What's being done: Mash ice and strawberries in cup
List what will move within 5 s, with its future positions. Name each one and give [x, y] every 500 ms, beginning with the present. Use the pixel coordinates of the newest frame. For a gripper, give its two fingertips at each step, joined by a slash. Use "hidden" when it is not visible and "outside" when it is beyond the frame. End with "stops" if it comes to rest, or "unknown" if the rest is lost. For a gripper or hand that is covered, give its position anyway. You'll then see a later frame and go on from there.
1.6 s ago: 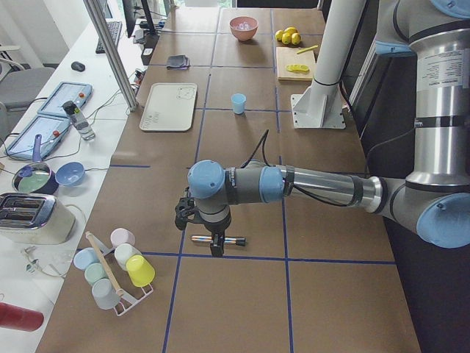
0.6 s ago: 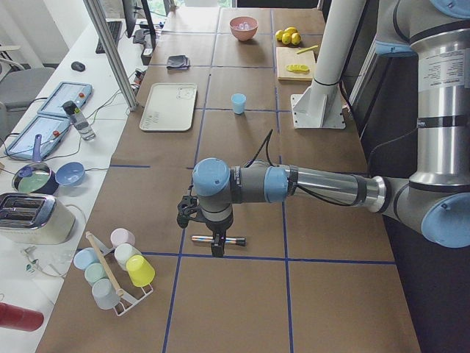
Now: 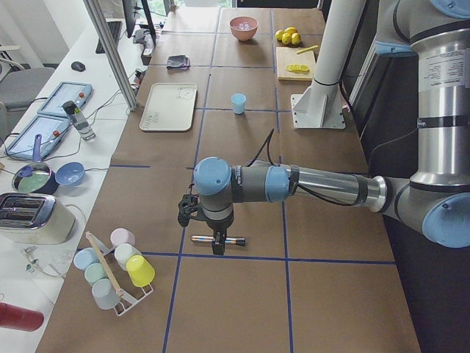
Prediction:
robot's right gripper: [240, 6]/[239, 2] [239, 15]/[242, 11] [241, 23]/[244, 18] [243, 27]/[246, 21] [244, 29]/[247, 24] [244, 30]/[247, 25] [244, 30]/[245, 28] [240, 27]/[241, 25] [234, 38]/[236, 37] [236, 66]/[238, 65] [237, 87]/[239, 86]

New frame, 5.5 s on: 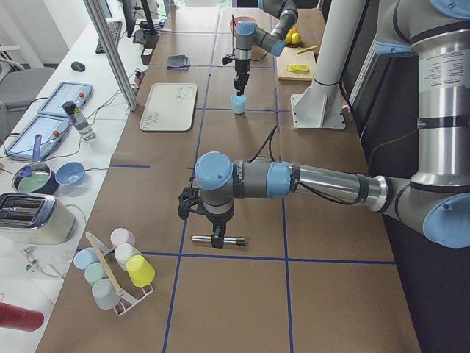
robot's right gripper: [238, 96]/[240, 94] [234, 96]/[241, 92] [228, 67]/[236, 64] [235, 35]/[239, 31] [237, 23]/[237, 18] [237, 23]/[235, 17] [239, 25]/[235, 20] [241, 29]/[237, 23] [241, 29]/[237, 24] stops

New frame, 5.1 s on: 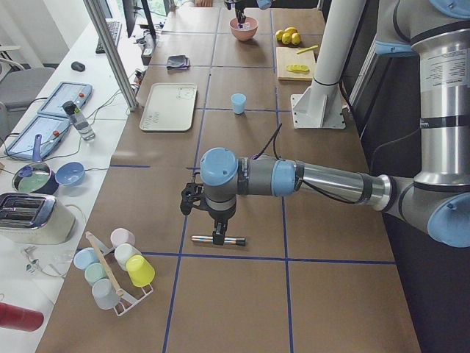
robot's right gripper: [238, 29]/[237, 27] [233, 34]/[232, 32] [233, 59]/[233, 58] [235, 85]/[236, 83] [236, 96]/[238, 95] [236, 98]/[240, 94] [232, 79]/[238, 75] [235, 47]/[238, 43] [241, 27]/[240, 22] [247, 21]/[244, 16] [248, 23]/[246, 17]

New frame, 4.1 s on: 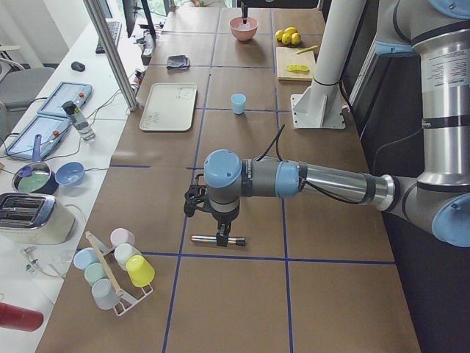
robot's right gripper: [242, 24]/[241, 19] [247, 22]/[245, 16] [248, 23]/[246, 17] [247, 24]/[245, 19] [246, 26]/[244, 20] [247, 27]/[245, 21] [247, 27]/[245, 22] [247, 27]/[246, 24] [246, 26]/[245, 25] [240, 22]/[240, 20] [229, 31]/[230, 30]

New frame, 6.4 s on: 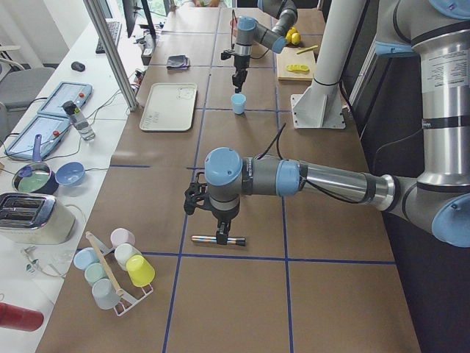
red strawberry: hidden hidden hidden hidden hidden [242, 191] [242, 191] [242, 191] [242, 186] [241, 177] [240, 172]
robot's left gripper: [224, 240]/[229, 214] [224, 240]/[229, 214] [224, 238]/[229, 212] [222, 215]/[227, 191] [230, 198]/[234, 178] [237, 196]/[240, 178] [237, 197]/[241, 181] [238, 198]/[241, 183] [239, 199]/[242, 184] [240, 194]/[241, 188] [236, 155]/[236, 149]
robot's right gripper: [237, 94]/[238, 93] [239, 96]/[241, 94] [234, 91]/[240, 87] [228, 62]/[234, 58] [231, 34]/[233, 29] [235, 20]/[236, 15] stops

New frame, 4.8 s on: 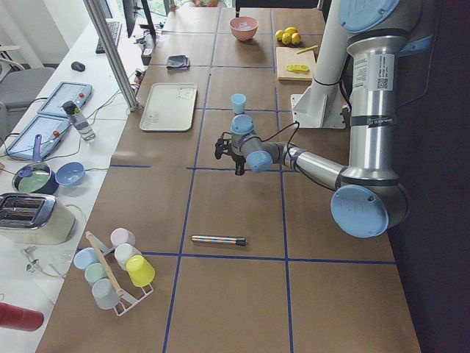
robot's left gripper: [240, 179]/[241, 173] [233, 118]/[233, 113] [235, 92]/[236, 87] [237, 92]/[237, 87] [237, 94]/[237, 88] [233, 101]/[235, 87] [220, 134]/[224, 120] [201, 189]/[209, 175] [194, 227]/[200, 211] [198, 242]/[201, 224] [199, 247]/[201, 229]

